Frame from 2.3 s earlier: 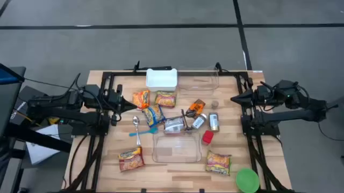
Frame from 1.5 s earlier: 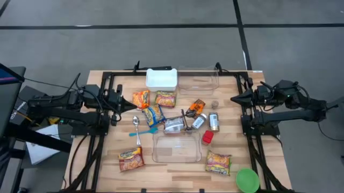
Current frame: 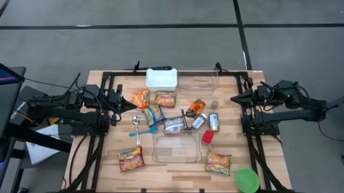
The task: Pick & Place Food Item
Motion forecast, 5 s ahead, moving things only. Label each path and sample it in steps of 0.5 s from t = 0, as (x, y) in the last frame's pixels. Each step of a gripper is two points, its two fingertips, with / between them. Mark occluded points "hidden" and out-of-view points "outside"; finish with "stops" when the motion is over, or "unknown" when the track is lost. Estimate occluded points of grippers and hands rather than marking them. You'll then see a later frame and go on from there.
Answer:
robot's left gripper: (137, 107)/(137, 107) (138, 106)/(138, 106) (137, 97)/(137, 97) (142, 98)/(142, 98) (146, 82)/(146, 83) (142, 77)/(143, 80) (142, 75)/(143, 81) (147, 100)/(147, 108) (126, 134)/(125, 142) (134, 147)/(133, 157) (134, 145)/(135, 151)
robot's right gripper: (230, 99)/(230, 99) (230, 99)/(230, 99) (230, 99)/(230, 99) (231, 97)/(231, 97) (256, 77)/(256, 77) (257, 79)/(257, 79) (251, 79)/(247, 70) (251, 76)/(246, 65) stops

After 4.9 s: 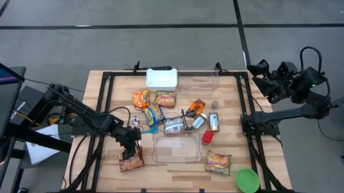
red and yellow ramen packet: (131, 159) (131, 159) (131, 159) (132, 158) (131, 156) (130, 153) (148, 148) (158, 146) (164, 145) (171, 146) (173, 144)
robot's left gripper: (135, 146)/(136, 152) (137, 146)/(140, 150) (137, 148)/(140, 151) (138, 148)/(140, 150) (140, 149)/(140, 149) (137, 146)/(137, 146) (152, 142)/(152, 142) (166, 135)/(166, 135) (168, 138)/(168, 138) (165, 135)/(168, 136) (165, 104)/(161, 108)
robot's right gripper: (251, 78)/(246, 67) (252, 78)/(246, 67) (252, 78)/(246, 67) (256, 77)/(250, 66) (256, 77)/(250, 66) (256, 77)/(250, 67) (255, 78)/(250, 67) (254, 79)/(248, 68) (258, 78)/(252, 67) (258, 79)/(252, 68) (245, 85)/(240, 76)

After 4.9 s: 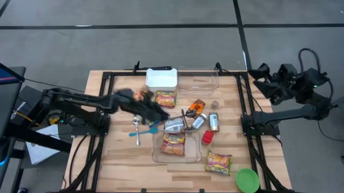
robot's left gripper: (170, 116)/(168, 119) (136, 78)/(134, 84) (141, 84)/(140, 90) (143, 86)/(142, 91) stops
robot's right gripper: (251, 82)/(246, 72) (229, 127)/(224, 120) (241, 160)/(237, 150) (232, 165)/(230, 153) (231, 165)/(229, 153) (229, 168)/(227, 157) (228, 165)/(227, 159) (228, 163)/(228, 161) (228, 164)/(228, 164) (230, 164)/(230, 164) (232, 156)/(232, 156)

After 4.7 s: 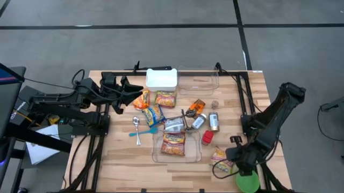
yellow and green ramen packet: (223, 160) (222, 156) (217, 149) (197, 131) (189, 131) (192, 138) (190, 143) (189, 146) stops
robot's left gripper: (144, 88)/(143, 92) (144, 88)/(143, 92) (144, 88)/(143, 92) (148, 90)/(147, 94) (149, 93)/(149, 97) (149, 94)/(149, 98) (150, 96)/(148, 100) stops
robot's right gripper: (232, 161)/(232, 161) (233, 154)/(233, 154) (227, 151)/(227, 151) (202, 128)/(202, 128) (194, 134)/(194, 134) (197, 141)/(197, 141) (194, 147)/(194, 147) (192, 149)/(192, 149) (193, 149)/(193, 149) (192, 149)/(192, 149) (192, 148)/(192, 146)

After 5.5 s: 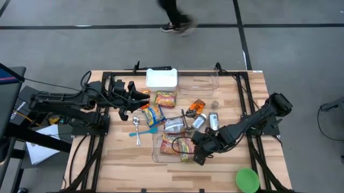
robot's left gripper: (150, 97)/(149, 102) (147, 98)/(147, 103) (148, 97)/(150, 102) (140, 93)/(146, 95) (141, 96)/(147, 98) (139, 100)/(144, 102) (138, 103)/(143, 104) (140, 104)/(144, 105) (142, 104)/(143, 104) (143, 101)/(143, 101) (144, 99)/(144, 99)
robot's right gripper: (194, 151)/(197, 144) (199, 132)/(202, 127) (210, 116)/(213, 110) (218, 108)/(220, 103) stops

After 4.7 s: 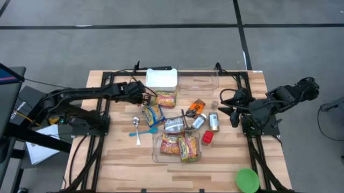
orange ramen packet: (140, 98) (150, 106) (161, 118) (169, 136) (171, 146) (170, 144) (167, 144) stops
robot's left gripper: (142, 99)/(142, 99) (147, 104)/(147, 104) (160, 116)/(160, 116) (165, 136)/(165, 136) (165, 147)/(165, 147) (161, 147)/(161, 147) (155, 133)/(155, 134) (154, 113)/(156, 118) (145, 108)/(149, 109) stops

